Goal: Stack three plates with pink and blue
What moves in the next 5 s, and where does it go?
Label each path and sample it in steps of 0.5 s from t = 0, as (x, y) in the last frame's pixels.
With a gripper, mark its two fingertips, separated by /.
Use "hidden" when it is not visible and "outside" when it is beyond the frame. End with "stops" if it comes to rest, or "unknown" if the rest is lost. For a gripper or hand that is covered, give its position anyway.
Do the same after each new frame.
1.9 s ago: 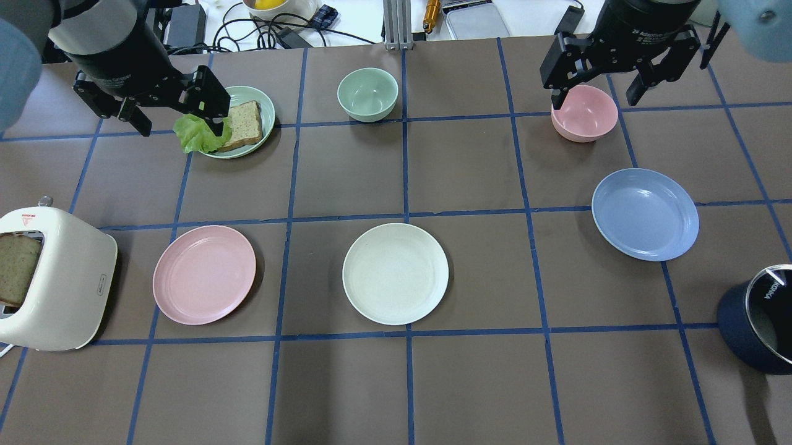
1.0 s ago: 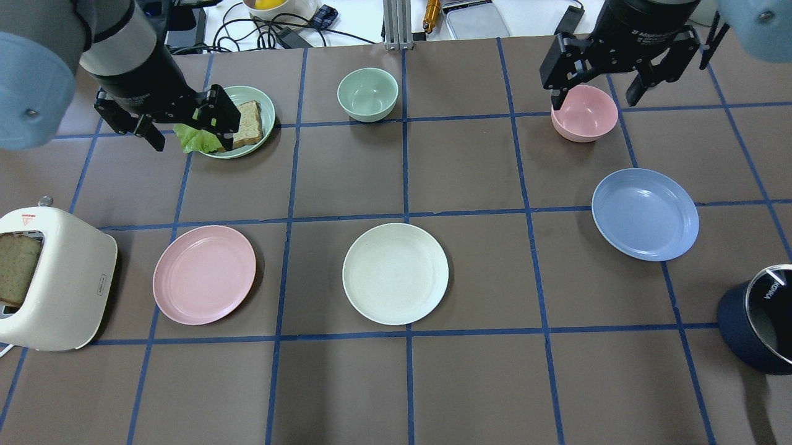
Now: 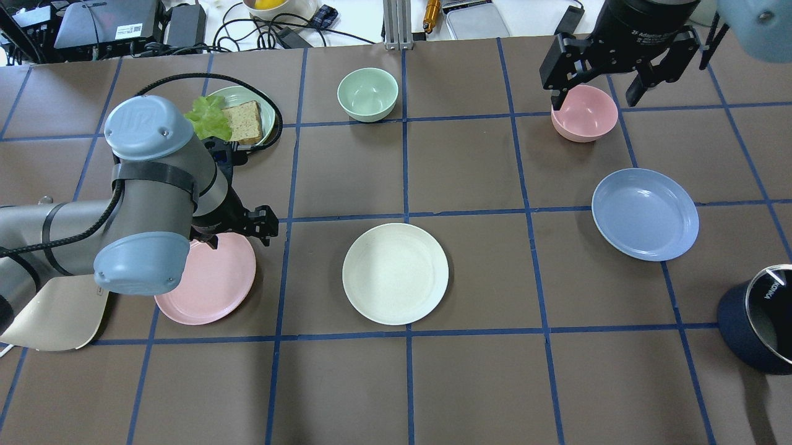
pink plate: (204, 274) (204, 274) (204, 274) (204, 274) (204, 274) (204, 274) (204, 274) (203, 272) (201, 264) (214, 224) (265, 206)
robot's left gripper: (218, 242)/(267, 239) (226, 270)/(264, 267) (235, 276)/(260, 275) (237, 273)/(261, 275) (241, 274)/(263, 276) (244, 277)/(264, 279) (247, 278)/(263, 280) (251, 280)/(253, 280) (247, 269)/(249, 269) (266, 240)/(267, 241) (315, 230)/(317, 231)

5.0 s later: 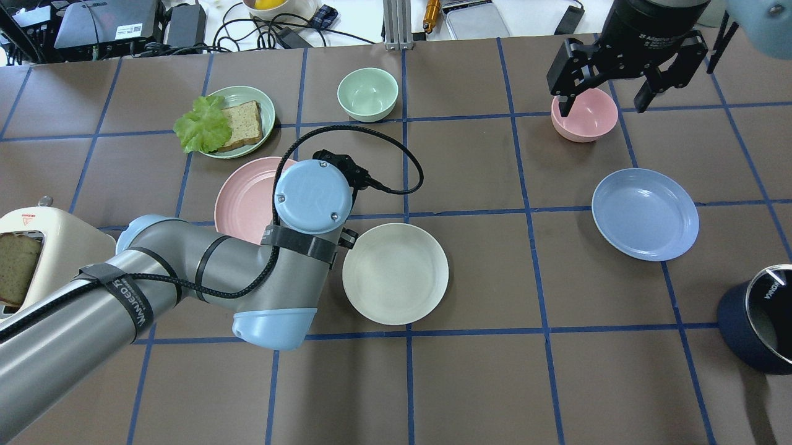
pink plate: (266, 205) (312, 222) (342, 247) (355, 267) (373, 286) (387, 282) (391, 274) stops
robot's left gripper: (316, 230)/(318, 231) (362, 241)/(364, 241) (392, 263)/(394, 264) (415, 273)/(416, 274) (431, 285)/(433, 285) (446, 274)/(448, 274) (447, 270)/(449, 270) (445, 270)/(447, 270) (444, 271)/(446, 271) (443, 273)/(445, 273) (438, 271)/(452, 273)
robot's right gripper: (565, 111)/(635, 107) (569, 117)/(639, 115) (599, 121)/(669, 120) (608, 120)/(678, 120) (620, 118)/(687, 116) (645, 131)/(703, 124) (675, 150)/(725, 141) (688, 165)/(734, 155) (682, 194)/(722, 184) (679, 209)/(707, 202) (699, 210)/(702, 210)

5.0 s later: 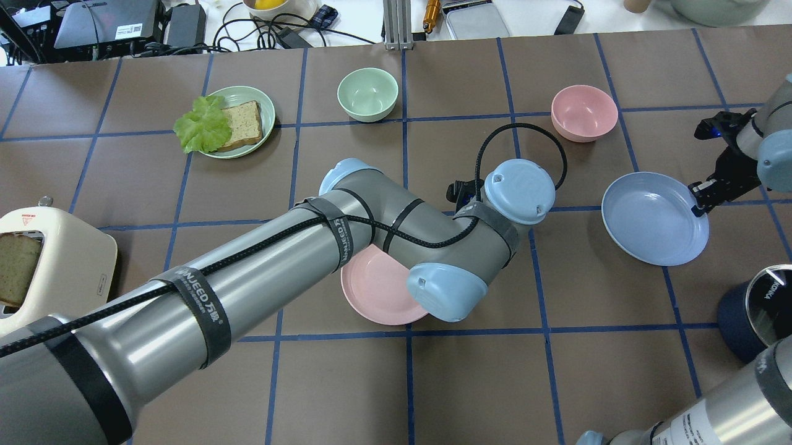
blue plate: (655, 219) (634, 196) (618, 183) (545, 189) (459, 222) (408, 253) (399, 269) stops
robot's left gripper: (437, 270)/(453, 273) (431, 243)/(480, 249) (420, 217)/(474, 222) (356, 189)/(413, 193) (297, 160)/(354, 164) (266, 150)/(323, 153) (240, 154)/(301, 157) (224, 160)/(286, 163) (220, 159)/(282, 163) (219, 160)/(281, 164) (215, 170)/(279, 174)
robot's right gripper: (699, 210)/(702, 210) (690, 188)/(692, 188) (655, 165)/(658, 165) (600, 179)/(602, 179) (506, 217)/(509, 217) (459, 247)/(461, 247) (449, 262)/(451, 262) (442, 245)/(472, 242) (459, 172)/(515, 165) (521, 124)/(588, 119) (552, 140)/(622, 133)

